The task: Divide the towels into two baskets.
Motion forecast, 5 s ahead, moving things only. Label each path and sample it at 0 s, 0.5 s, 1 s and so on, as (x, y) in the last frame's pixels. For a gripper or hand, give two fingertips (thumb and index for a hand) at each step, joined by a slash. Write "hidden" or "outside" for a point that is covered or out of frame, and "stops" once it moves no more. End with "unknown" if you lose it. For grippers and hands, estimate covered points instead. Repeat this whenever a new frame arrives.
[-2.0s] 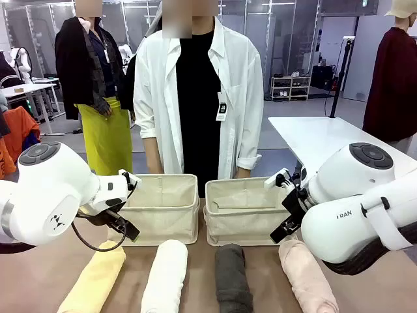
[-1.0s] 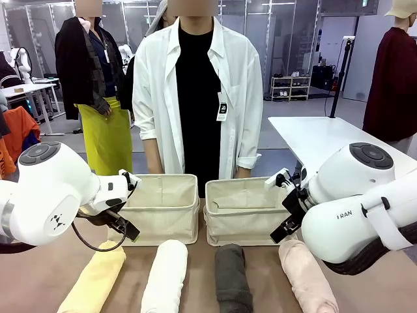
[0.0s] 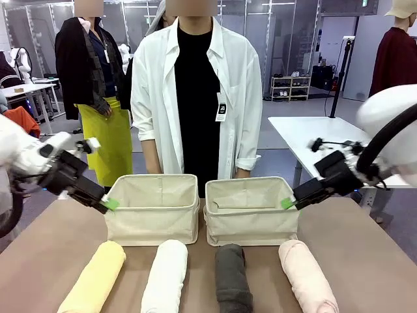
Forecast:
hand on the left: (164, 190)/(160, 199) (164, 190)/(159, 199) (164, 190)/(159, 199) (171, 186)/(167, 196) (179, 179)/(175, 189) (181, 182)/(176, 192) (181, 187)/(176, 196) (181, 187)/(176, 196) (174, 188)/(169, 197) (162, 188)/(158, 198) (166, 188)/(161, 198)
hand on the right: (233, 188)/(237, 198) (232, 188)/(237, 198) (232, 188)/(237, 198) (236, 185)/(240, 194) (246, 186)/(250, 195) (249, 172)/(254, 183) (254, 165)/(260, 177) (251, 169)/(258, 183) (246, 169)/(254, 183) (238, 170)/(246, 185) (237, 170)/(245, 184)
robot's left gripper: (119, 211)/(110, 211) (67, 202)/(68, 217) outside outside stops
robot's right gripper: (295, 208)/(281, 207) (343, 215)/(343, 198) outside outside outside outside outside outside (401, 244)/(392, 223) (356, 234)/(336, 221) (326, 243)/(302, 239)

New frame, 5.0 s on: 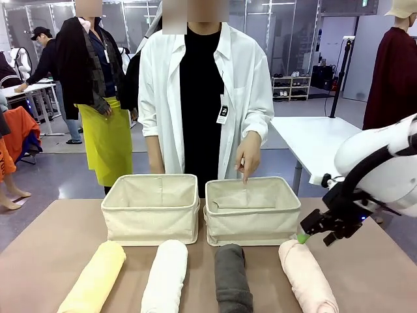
rolled pink towel: (308, 280) (308, 280) (311, 286) (311, 286) (313, 286) (322, 272) (332, 235) (331, 228) (322, 218) (285, 192) (255, 174)
robot's right gripper: (326, 243)/(302, 239) (313, 257)/(285, 256) (302, 270)/(273, 270) (292, 268)/(274, 270) (291, 267)/(276, 269) (294, 259)/(282, 264) (301, 237)/(298, 248) (294, 232)/(295, 245) (292, 228)/(292, 240) (256, 194)/(256, 203) (230, 178)/(229, 186)

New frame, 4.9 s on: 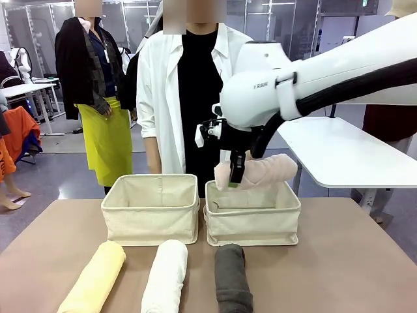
rolled pink towel: (256, 172) (252, 183) (249, 194) (245, 204) (243, 207) stops
hand on the right: (238, 170)/(245, 185) (237, 180)/(242, 191) (235, 189)/(240, 198) stops
robot's right gripper: (232, 178)/(231, 186) (229, 188)/(228, 195) (230, 192)/(227, 204) (232, 188)/(227, 204) (231, 187)/(227, 203) (232, 188)/(227, 204) (231, 188)/(227, 204) (242, 175)/(235, 188) (279, 185)/(267, 185) (331, 203)/(331, 187) (402, 242)/(412, 217)

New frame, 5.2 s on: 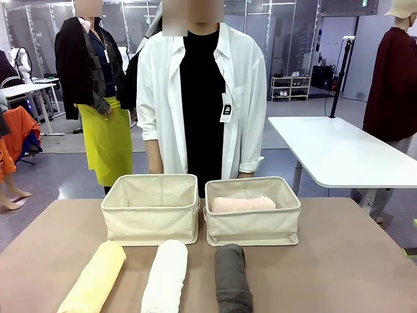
hand on the left: (165, 190)/(160, 200) (171, 185)/(166, 195) (169, 176)/(164, 188) (164, 166)/(159, 180) (160, 165)/(155, 180) (155, 164)/(151, 180) (154, 165)/(151, 183) stops
hand on the right: (236, 191)/(240, 200) (243, 192)/(247, 201) (252, 193)/(256, 202) (261, 194)/(265, 203) (255, 194)/(259, 203) (249, 194)/(253, 203) (240, 193)/(245, 202) stops
robot's left gripper: outside outside outside outside outside (11, 233)/(1, 246) (62, 237)/(47, 237) (98, 251)/(75, 249) (107, 262)/(81, 260) (113, 274)/(88, 273) (110, 278)/(106, 278)

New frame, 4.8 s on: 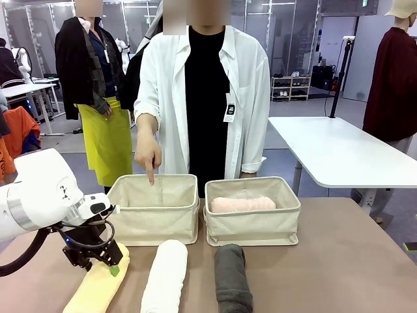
rolled yellow towel: (96, 285) (97, 285) (75, 270) (54, 256) (49, 253) (54, 236) (89, 194) (131, 175) (149, 180) (155, 190) (159, 199)
hand on the left: (154, 168)/(152, 186) (154, 168)/(152, 185) (153, 167)/(151, 185) (151, 166)/(149, 185) (151, 167)/(148, 185) (150, 167)/(148, 185) (152, 167)/(150, 184) (154, 166)/(152, 183) (157, 171)/(154, 186) (161, 179)/(157, 190) (163, 183)/(159, 194)
robot's left gripper: (115, 277)/(95, 276) (115, 277)/(102, 277) (102, 270)/(93, 267) (70, 259)/(73, 247) (69, 257)/(75, 244) (69, 249)/(75, 236) (100, 195)/(106, 185) (148, 175)/(152, 167) (162, 186)/(165, 179) (162, 195)/(168, 181) (161, 196)/(168, 180)

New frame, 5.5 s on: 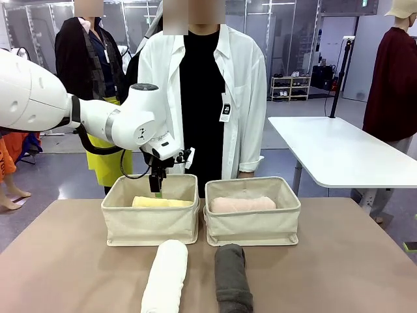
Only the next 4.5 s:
hand on the left: (166, 187)/(162, 197) (166, 187)/(162, 197) (167, 187)/(162, 197) (167, 187)/(163, 197) (167, 187)/(163, 197) (168, 187)/(164, 196) (170, 185)/(165, 195) (166, 173)/(160, 184) (163, 160)/(158, 173) (166, 164)/(161, 182)
hand on the right: (236, 190)/(240, 200) (236, 190)/(240, 200) (236, 190)/(240, 200) (236, 190)/(240, 200) (236, 191)/(240, 200) (237, 191)/(241, 200) (238, 192)/(243, 201) (248, 192)/(252, 202) (259, 194)/(264, 203) (261, 192)/(265, 202)
robot's left gripper: (159, 195)/(164, 177) (162, 198)/(168, 180) (162, 191)/(166, 174) (136, 170)/(138, 164) (59, 184)/(69, 188) outside outside stops

